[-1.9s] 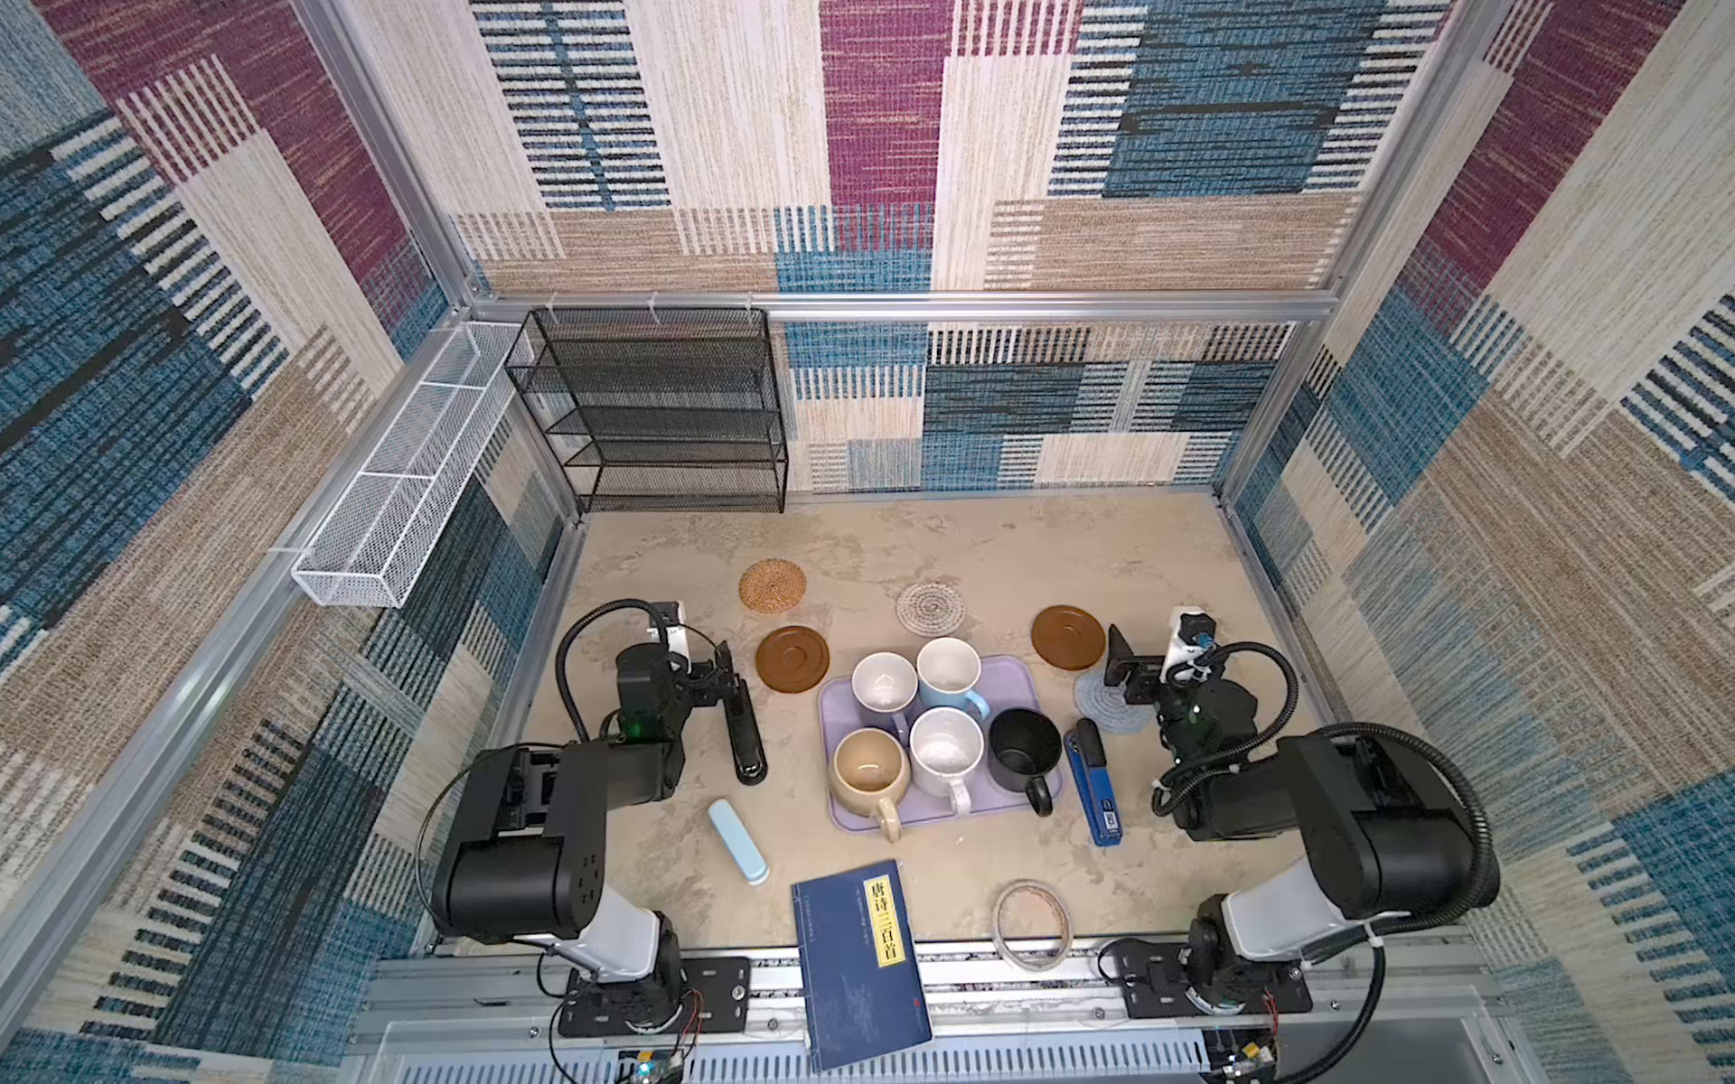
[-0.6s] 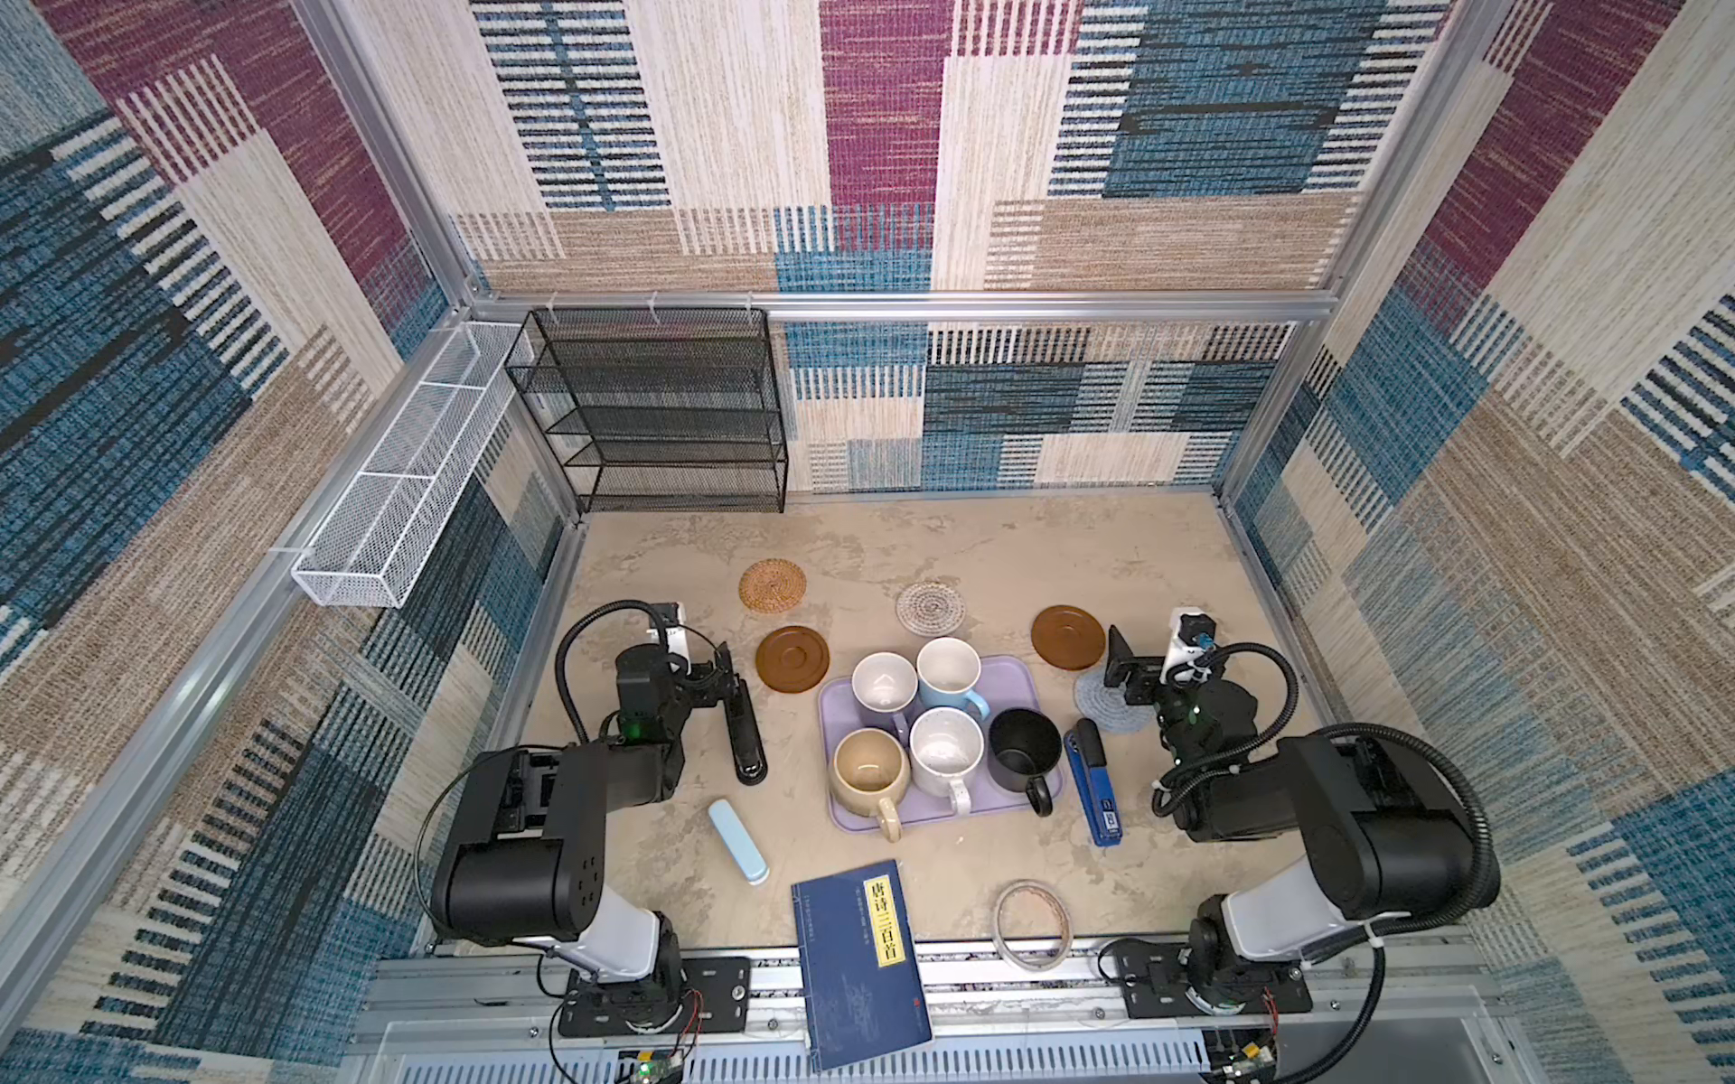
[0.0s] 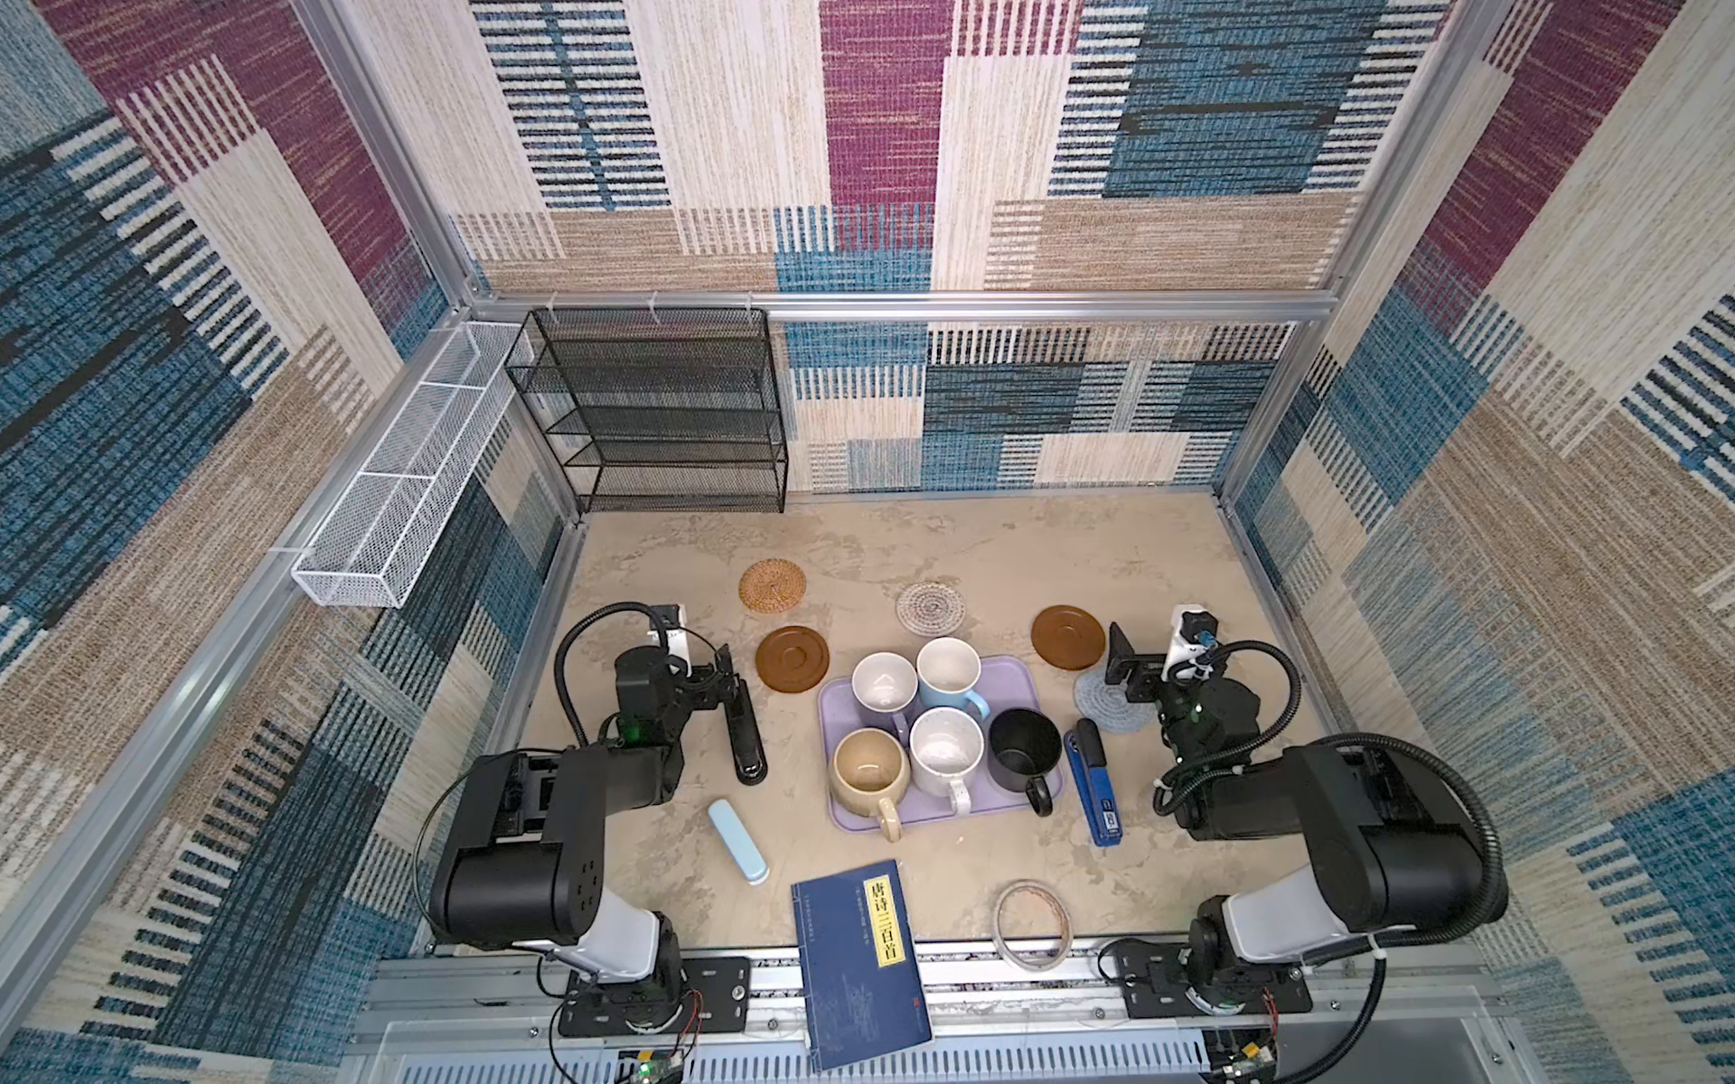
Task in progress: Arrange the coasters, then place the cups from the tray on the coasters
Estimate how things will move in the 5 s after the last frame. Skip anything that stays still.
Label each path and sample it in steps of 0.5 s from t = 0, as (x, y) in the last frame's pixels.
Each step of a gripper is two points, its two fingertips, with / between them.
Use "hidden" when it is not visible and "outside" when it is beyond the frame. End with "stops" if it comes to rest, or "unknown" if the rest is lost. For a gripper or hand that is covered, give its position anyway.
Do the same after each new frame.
tan cork coaster: (773, 585) (773, 585) (773, 585) (773, 585) (773, 585) (770, 588) (758, 600) (753, 607) (746, 615) (736, 624) (732, 626)
robot's left gripper: (661, 651)/(726, 649) (636, 610)/(708, 604) (686, 580)/(745, 562) (716, 592)/(773, 574) (719, 602)/(770, 588) (727, 604)/(768, 596) (707, 632)/(742, 624) (700, 642)/(738, 631) (708, 629)/(744, 618) (691, 639)/(730, 627) (687, 596)/(749, 572)
robot's right gripper: (1114, 625)/(1184, 624) (1124, 583)/(1194, 584) (1084, 561)/(1143, 560) (993, 532)/(1050, 527) (924, 539)/(976, 526) (889, 554)/(938, 538) (862, 561)/(908, 541) (857, 578)/(902, 557) (855, 578)/(900, 557) (855, 579)/(900, 558) (869, 567)/(924, 541)

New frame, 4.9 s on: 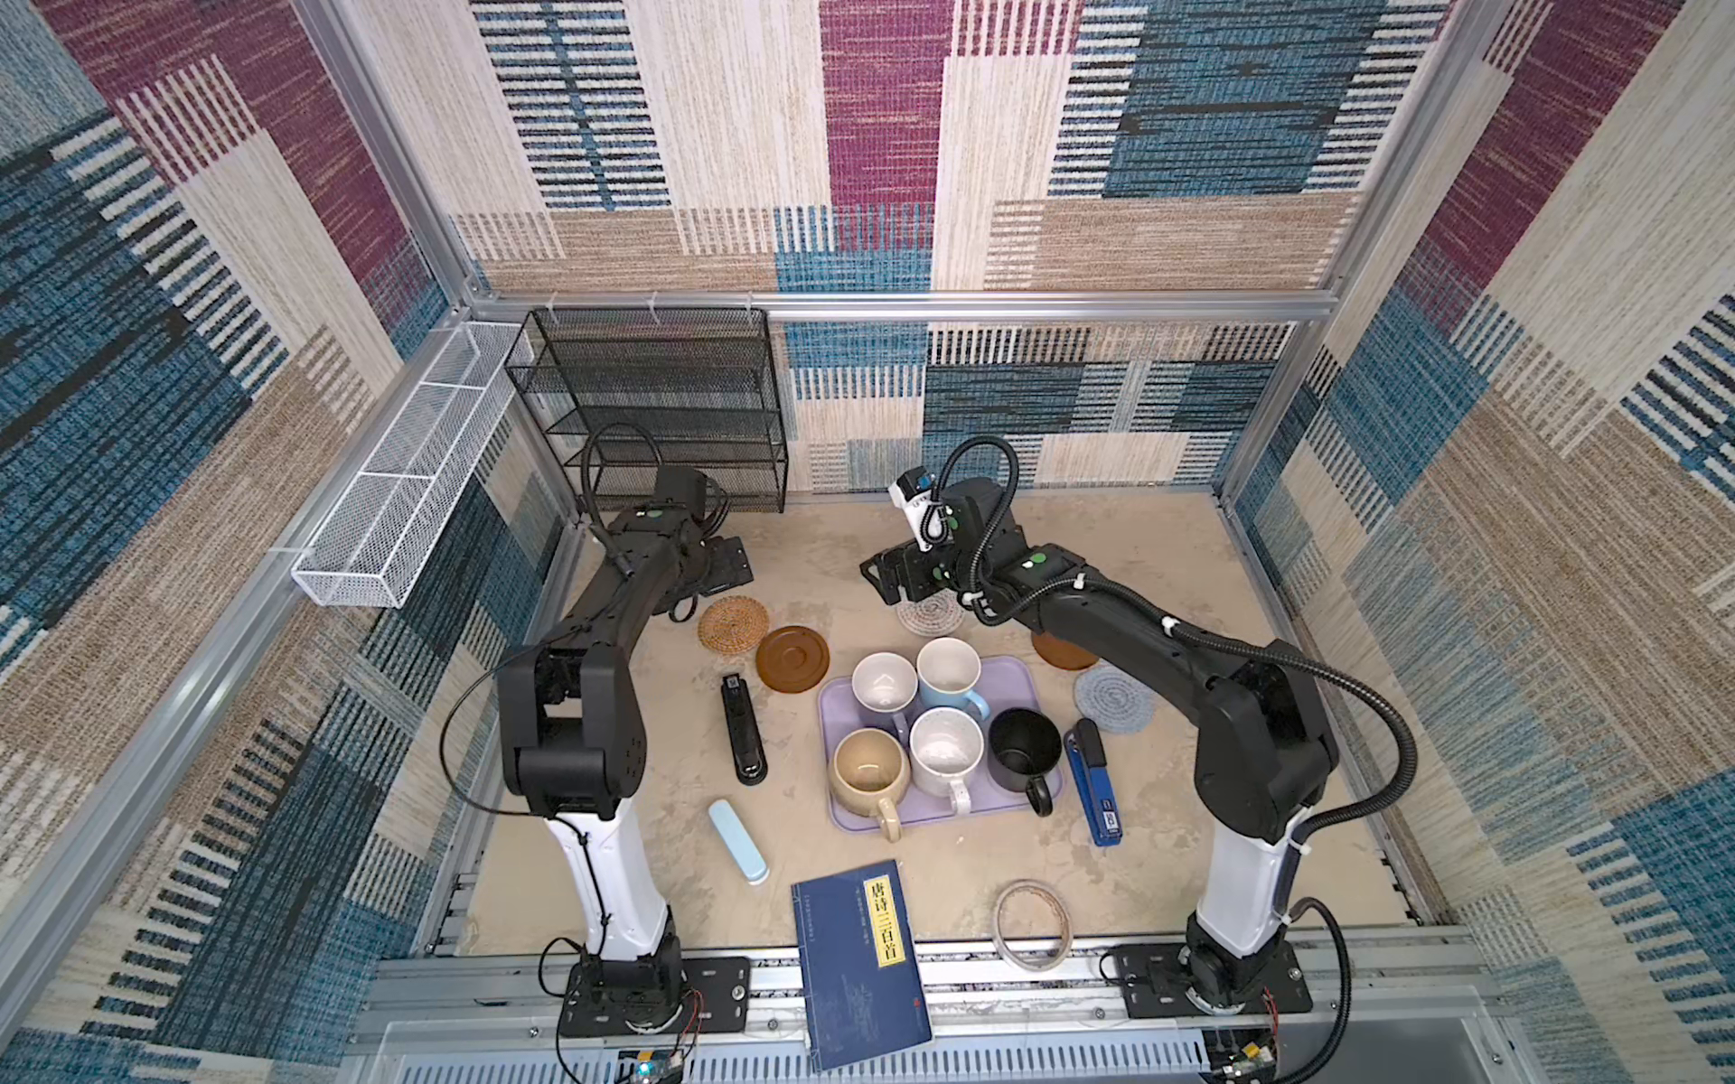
brown wooden coaster: (792, 659) (792, 659) (794, 659) (810, 656) (819, 646) (823, 630) stops
robot's left gripper: (678, 598)/(741, 576) (754, 651)/(804, 625) (770, 679)/(809, 658) (775, 680)/(808, 663) (782, 662)/(812, 650) (790, 637)/(815, 627) (788, 638)/(831, 620) (783, 592)/(844, 565) (818, 605)/(871, 581) (829, 616)/(879, 592) (822, 620)/(873, 596)
robot's right gripper: (862, 569)/(914, 544) (906, 571)/(966, 546) (923, 586)/(979, 563) (931, 587)/(986, 565) (936, 591)/(992, 568) (938, 586)/(994, 563) (938, 576)/(995, 554) (946, 559)/(1003, 541) (936, 565)/(979, 557) (930, 586)/(966, 578) (929, 598)/(960, 589)

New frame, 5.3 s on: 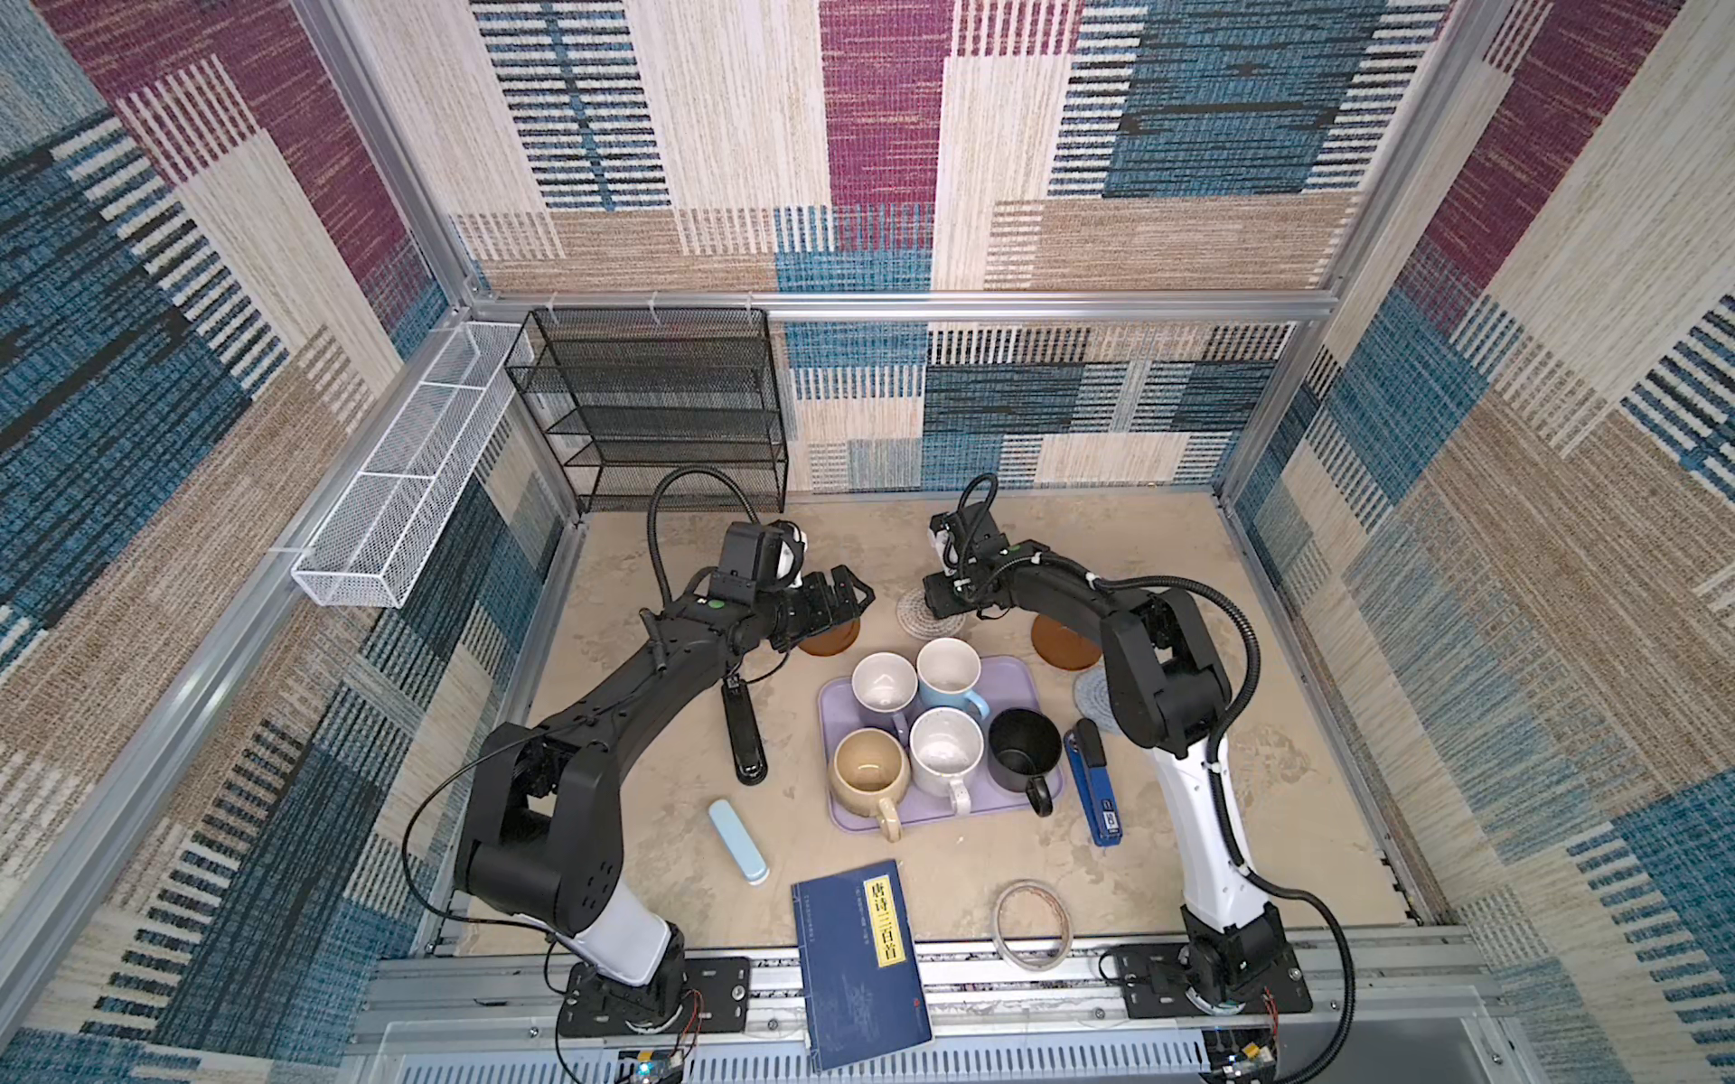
brown wooden coaster: (1068, 637) (1068, 637) (1068, 637) (1068, 637) (1068, 637) (1066, 637) (1053, 633) (1026, 617) stops
robot's left gripper: (822, 620)/(873, 595) (820, 605)/(873, 581) (819, 595)/(874, 573) (836, 663)/(891, 643) (873, 655)/(932, 641) (884, 652)/(943, 639) (879, 650)/(939, 639) (878, 642)/(938, 631) (881, 642)/(940, 630) (881, 630)/(941, 619) (915, 646)/(975, 639)
robot's right gripper: (929, 602)/(960, 593) (919, 566)/(961, 555) (936, 545)/(998, 534) (1002, 604)/(1063, 606) (1070, 620)/(1120, 631) (1073, 629)/(1110, 636) (1059, 621)/(1086, 625) (1031, 608)/(1057, 611) (1030, 611)/(1058, 614) (1033, 574)/(1096, 581) (1082, 623)/(1147, 643)

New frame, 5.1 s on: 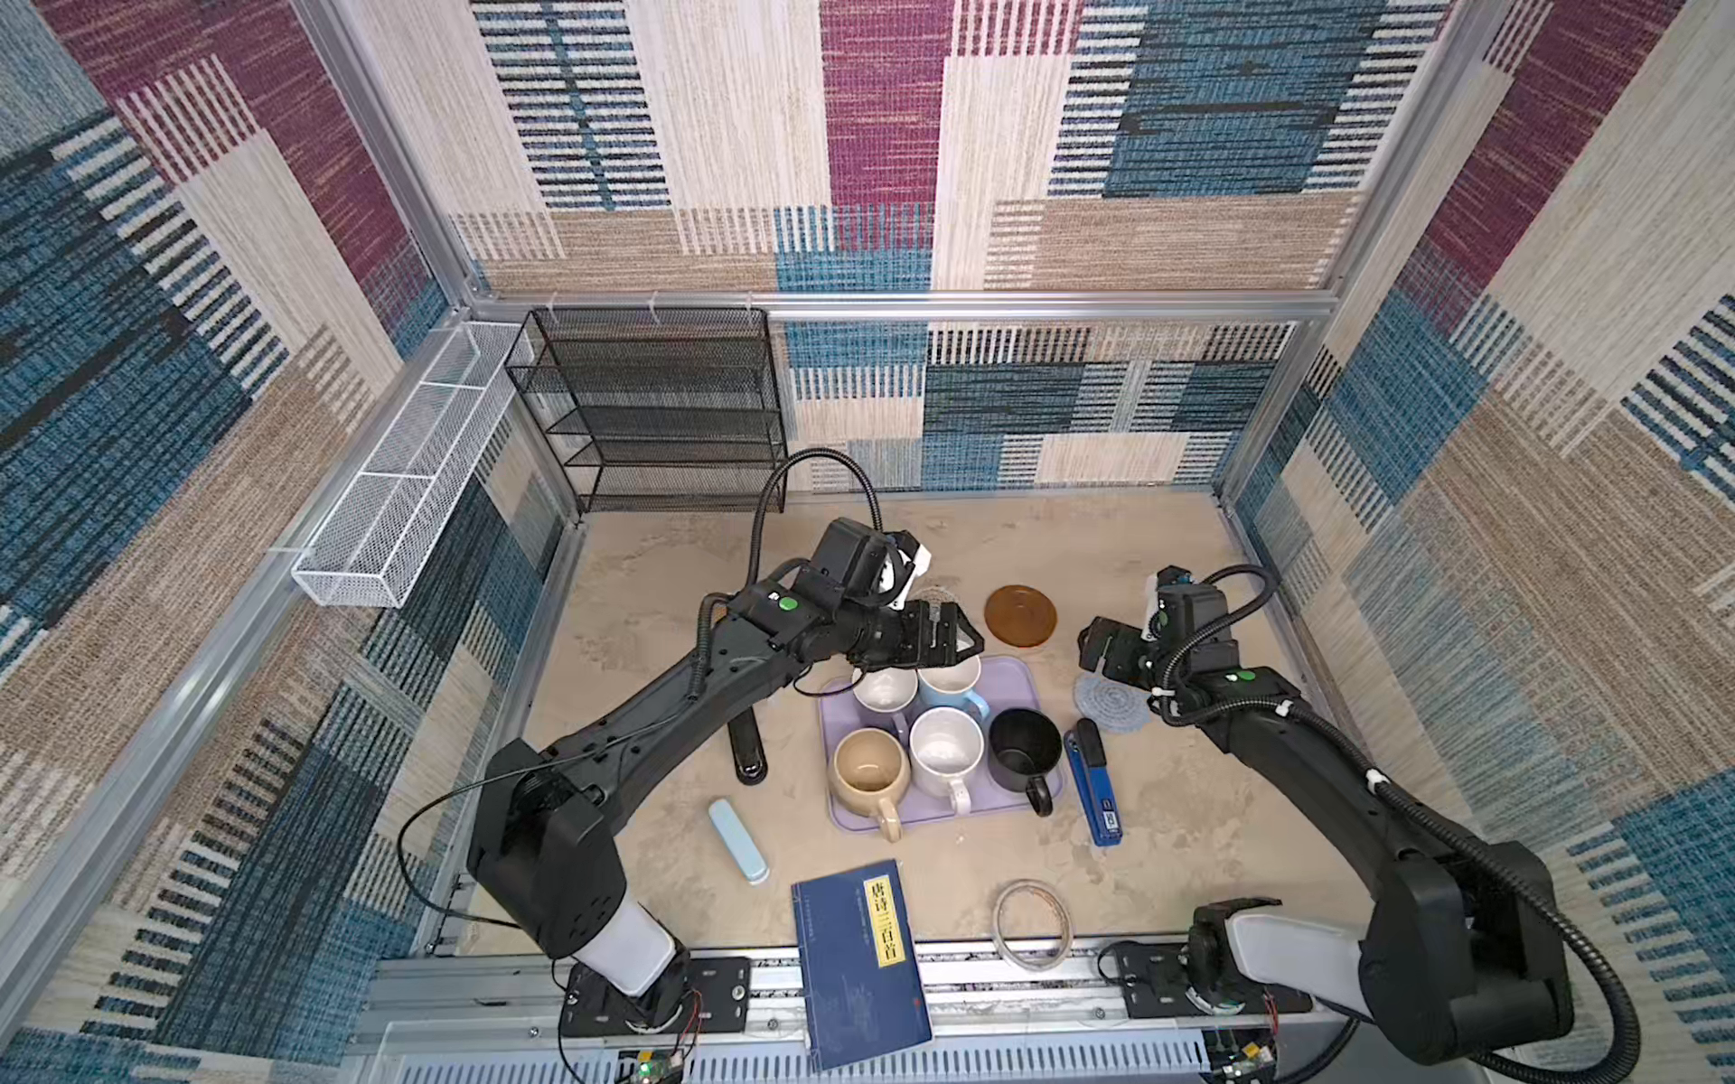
blue-grey woven coaster: (1114, 699) (1114, 699) (1108, 686) (1109, 645) (1111, 620) stops
robot's left gripper: (922, 652)/(983, 646) (938, 657)/(999, 654) (933, 663)/(994, 660) (920, 665)/(982, 663) (905, 672)/(969, 669) (888, 673)/(951, 669) (872, 688)/(936, 683) (869, 706)/(917, 702) (888, 707)/(918, 704) (892, 716)/(914, 714) (888, 721)/(908, 720)
robot's right gripper: (1083, 637)/(1146, 658) (1093, 688)/(1125, 701) (1094, 695)/(1115, 703) (1099, 649)/(1119, 658) (1099, 617)/(1117, 624) (1102, 611)/(1122, 619) (1096, 622)/(1115, 629) (1088, 591)/(1111, 599) (1041, 566)/(1090, 575) (1018, 595)/(1056, 592) (1012, 600)/(1046, 595)

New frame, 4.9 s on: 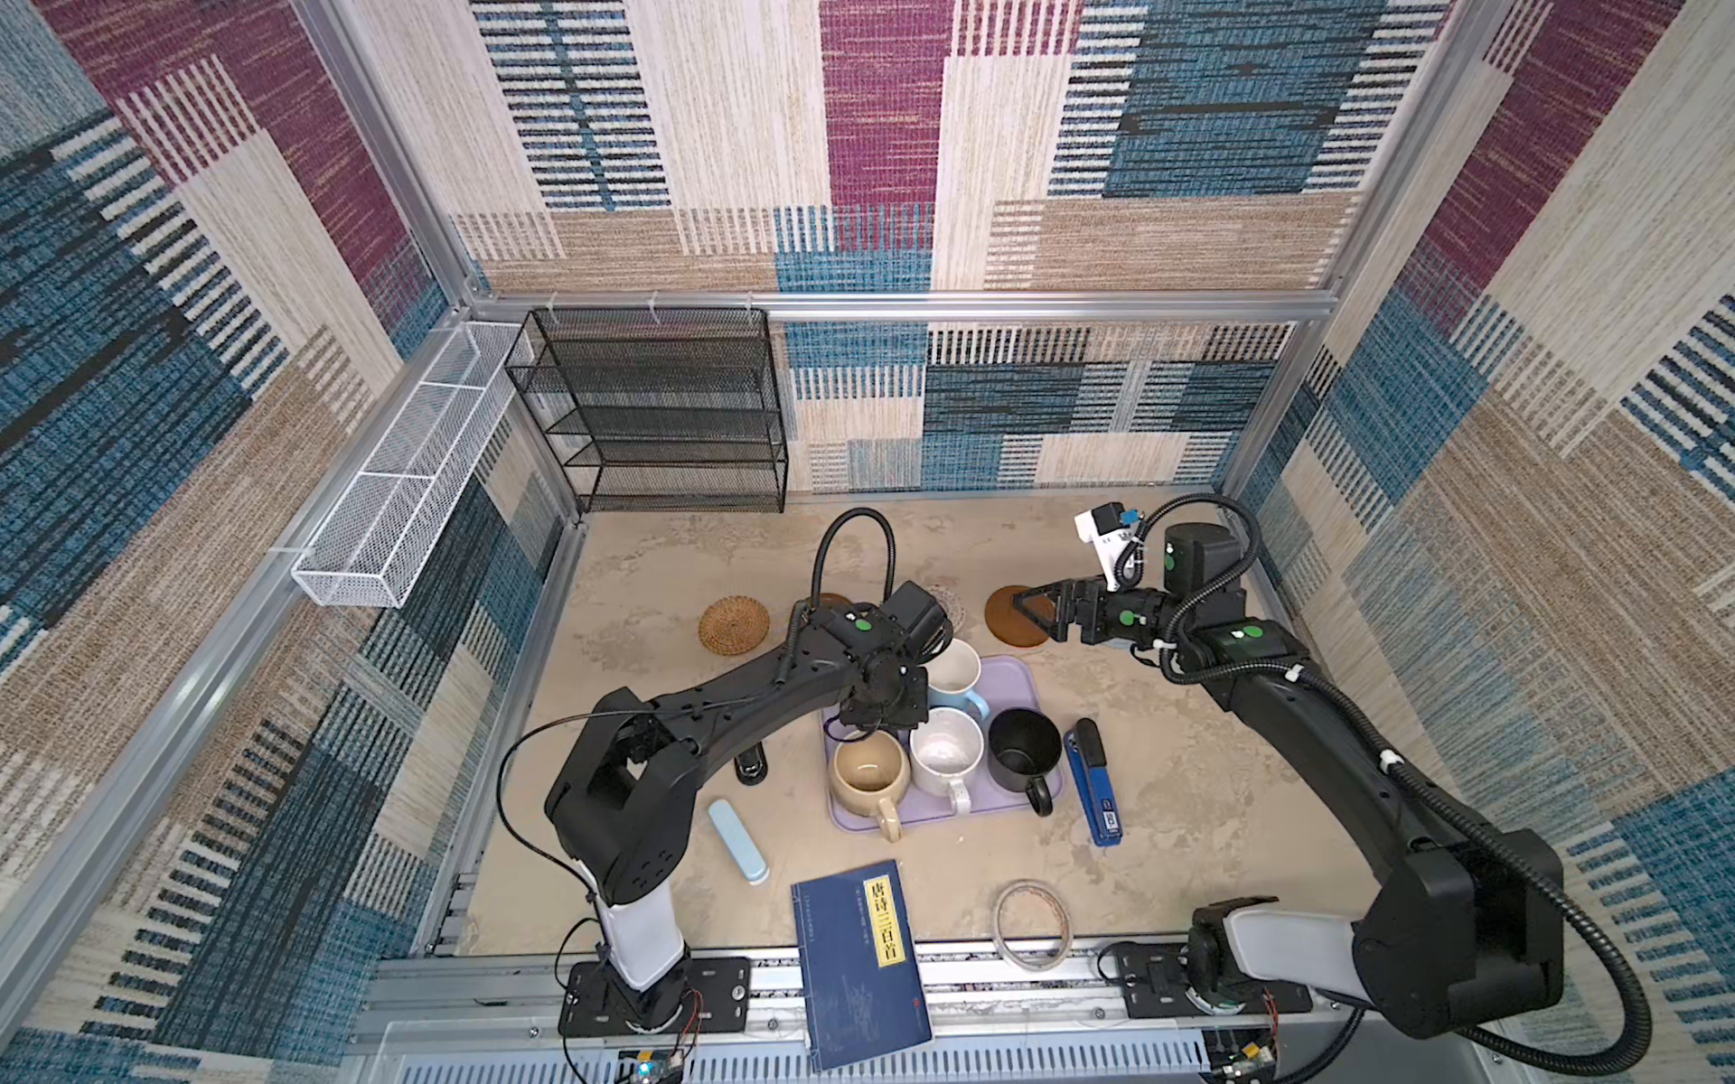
purple mug with white inside: hidden hidden hidden hidden hidden (889, 650) (849, 625) (778, 603) (745, 593) (736, 595) (733, 603)
robot's left gripper: (888, 719)/(910, 719) (887, 723)/(907, 722) (888, 724)/(905, 723) (896, 725)/(902, 725) (891, 720)/(900, 719) (881, 703)/(891, 703) (844, 673)/(854, 673) (773, 655)/(782, 654) (739, 615)/(747, 615) (728, 627)/(737, 626) (726, 633)/(734, 631)
robot's right gripper: (1012, 599)/(1046, 593) (1012, 601)/(1047, 596) (1012, 600)/(1050, 596) (1013, 599)/(1051, 595) (1015, 598)/(1053, 594) (990, 616)/(1028, 604) (914, 656)/(942, 625) (832, 637)/(867, 607) (793, 608)/(832, 586) (787, 610)/(827, 590) (783, 618)/(823, 597)

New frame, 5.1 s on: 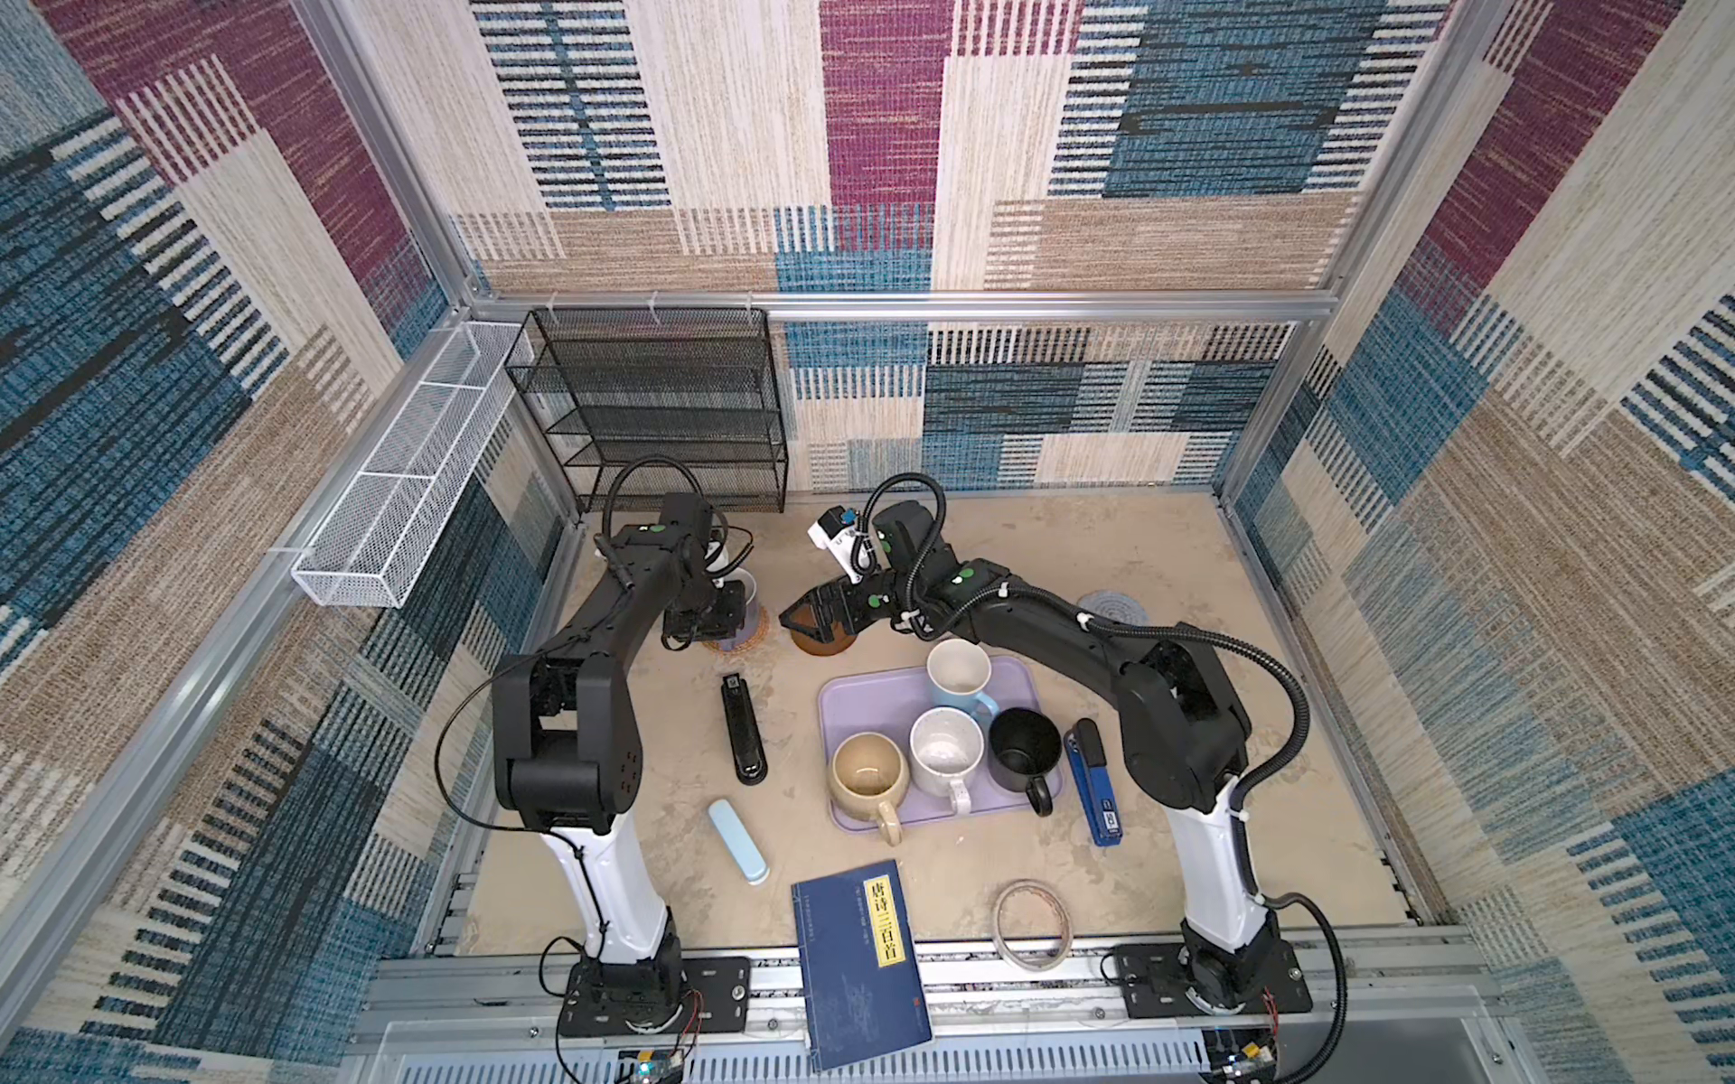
robot's left gripper: (727, 635)/(735, 634) (729, 634)/(737, 633) (727, 629)/(735, 628) (728, 634)/(736, 633) (707, 641)/(752, 634) (684, 623)/(750, 609) (709, 619)/(772, 597) (781, 646)/(841, 630) (845, 664)/(899, 648) (880, 690)/(934, 677) (885, 690)/(940, 677)
robot's right gripper: (782, 619)/(822, 598) (789, 635)/(829, 614) (790, 636)/(831, 616) (789, 632)/(829, 612) (791, 635)/(832, 614) (810, 607)/(861, 585) (847, 580)/(907, 562) (936, 587)/(1003, 569) (972, 672)/(1013, 655) (974, 690)/(995, 680) (976, 701)/(995, 692)

